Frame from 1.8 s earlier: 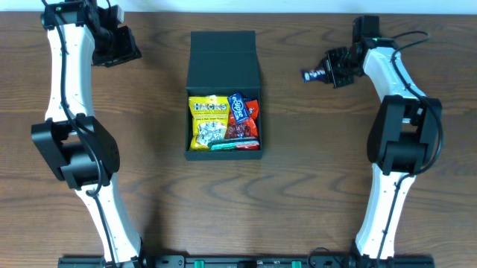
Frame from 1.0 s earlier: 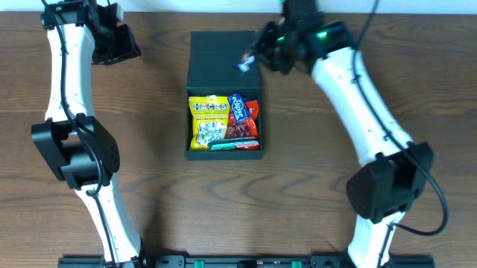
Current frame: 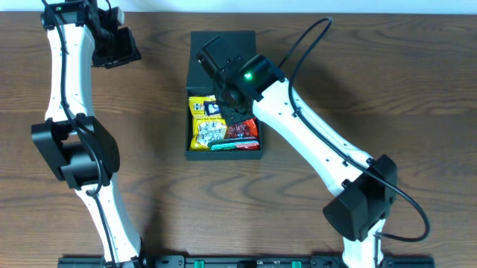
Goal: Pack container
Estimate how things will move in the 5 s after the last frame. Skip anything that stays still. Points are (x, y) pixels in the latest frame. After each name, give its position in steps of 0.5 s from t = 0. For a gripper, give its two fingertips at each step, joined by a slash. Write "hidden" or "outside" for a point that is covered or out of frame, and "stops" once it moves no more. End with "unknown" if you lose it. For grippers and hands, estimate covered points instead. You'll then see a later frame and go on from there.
blue Dairy Milk chocolate bar: (231, 107) (231, 119) (230, 125) (231, 127) (232, 130) stops
robot's left gripper: (131, 50)/(142, 47) (131, 50)/(142, 47) (131, 50)/(142, 47) (131, 50)/(142, 47) (131, 50)/(142, 47) (131, 50)/(142, 47) (142, 48)/(150, 45) (175, 36)/(176, 36) (185, 49)/(186, 49) (186, 60)/(186, 59) (192, 61)/(192, 61)
robot's right gripper: (225, 102)/(227, 110) (220, 112)/(223, 119) (224, 119)/(226, 126) (226, 123)/(228, 130) (219, 110)/(227, 137) (215, 82)/(230, 107) (292, 79)/(296, 81) (281, 66)/(281, 66) (289, 56)/(289, 56) (270, 69)/(270, 69) (262, 78)/(262, 78)

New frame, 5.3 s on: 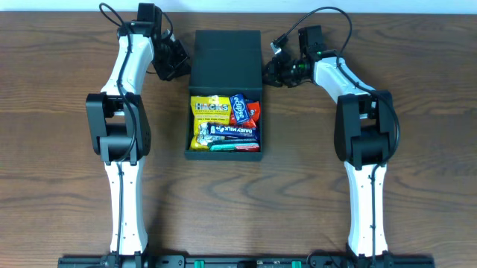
dark green hinged box lid: (227, 59) (228, 54) (224, 40) (222, 83) (223, 106) (224, 124) stops
robot's left gripper: (195, 62)/(195, 62) (199, 57)/(199, 57) (200, 46)/(200, 46) (195, 36)/(196, 36) (192, 46)/(193, 46) (187, 35)/(188, 35) outside (177, 77)/(178, 78) (146, 117)/(190, 147) (146, 121)/(190, 150) (94, 140)/(148, 156)
robot's right gripper: (254, 78)/(254, 78) (252, 74)/(252, 74) (254, 47)/(254, 47) (253, 58)/(253, 58) (251, 70)/(251, 70) (275, 29)/(275, 29) (286, 17)/(286, 17) (363, 117)/(363, 117) (309, 187)/(344, 158) (309, 208)/(342, 183) (309, 208)/(342, 183)

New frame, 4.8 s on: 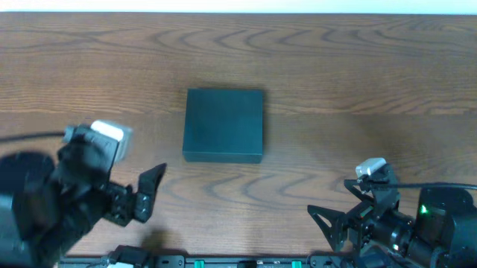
robot's left gripper: (121, 132)/(171, 158) (85, 162)/(135, 160) (98, 182)/(136, 170) (104, 179)/(139, 166) stops
robot's right gripper: (309, 208)/(342, 183) (309, 208)/(342, 183) (309, 208)/(342, 184) (309, 208)/(342, 184) (309, 208)/(342, 184) (309, 208)/(342, 184) (318, 204)/(355, 179) (318, 204)/(355, 186) (308, 200)/(341, 187) stops

